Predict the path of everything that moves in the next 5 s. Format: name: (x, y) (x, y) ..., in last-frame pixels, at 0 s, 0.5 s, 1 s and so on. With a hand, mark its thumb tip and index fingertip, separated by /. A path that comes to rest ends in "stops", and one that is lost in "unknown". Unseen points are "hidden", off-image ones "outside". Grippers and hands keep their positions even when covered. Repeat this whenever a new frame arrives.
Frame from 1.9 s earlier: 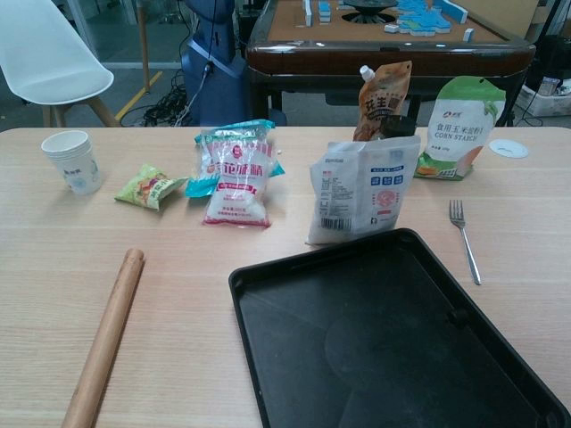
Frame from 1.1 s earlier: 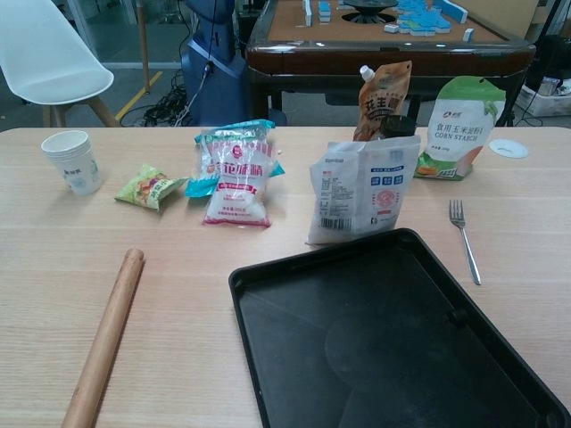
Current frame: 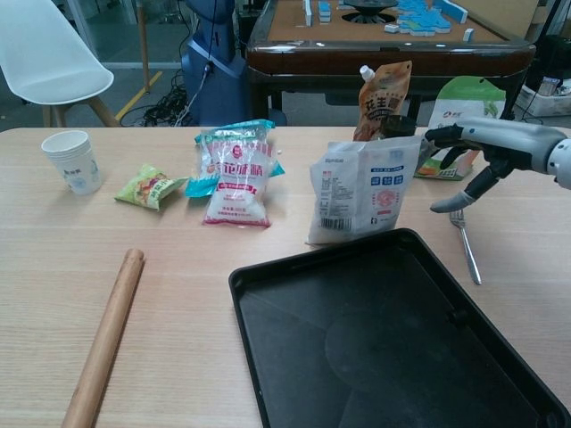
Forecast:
white sugar bag: (360, 189) (360, 189) (359, 194) (359, 197) (350, 184) (346, 185) (352, 185) (363, 180) (389, 184) (424, 190) (436, 208)
right robot hand: (432, 208)/(413, 169) (399, 218)/(391, 177) (376, 226)/(374, 188) (367, 229)/(367, 193) (361, 218)/(360, 185) (352, 222)/(355, 189) (357, 217)/(362, 183) (389, 197)/(381, 165) (426, 181)/(406, 153) (454, 185)/(429, 160) (460, 199)/(434, 173)

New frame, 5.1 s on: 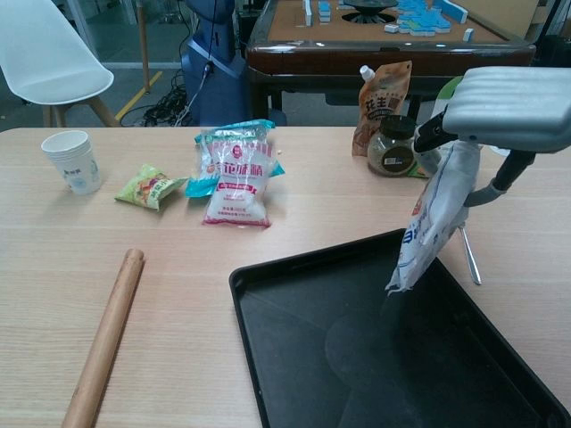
white sugar bag: (437, 212) (439, 230) (444, 195) (445, 206) (450, 212) (456, 204) (452, 200) (454, 180) (463, 154) (470, 153) (463, 165)
right robot hand: (460, 202)/(434, 176) (464, 226)/(439, 199) (468, 195)/(446, 169) (470, 203)/(448, 176) (476, 207)/(453, 180) (481, 200)/(459, 173) (477, 196)/(456, 170) (479, 180)/(468, 150) (487, 170)/(493, 136) (493, 175)/(512, 143) (485, 187)/(506, 159)

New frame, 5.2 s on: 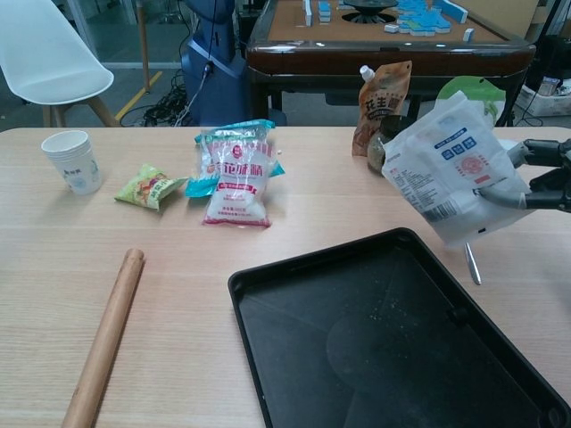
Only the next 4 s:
white sugar bag: (457, 171) (456, 185) (486, 210) (493, 222) (491, 240) (490, 243) (485, 246) (457, 272) (457, 272)
right robot hand: (478, 192)/(498, 166) (471, 214)/(493, 183) (483, 244)/(520, 217) (488, 259)/(533, 225) (495, 276)/(536, 218) (523, 272)/(510, 191) outside outside outside

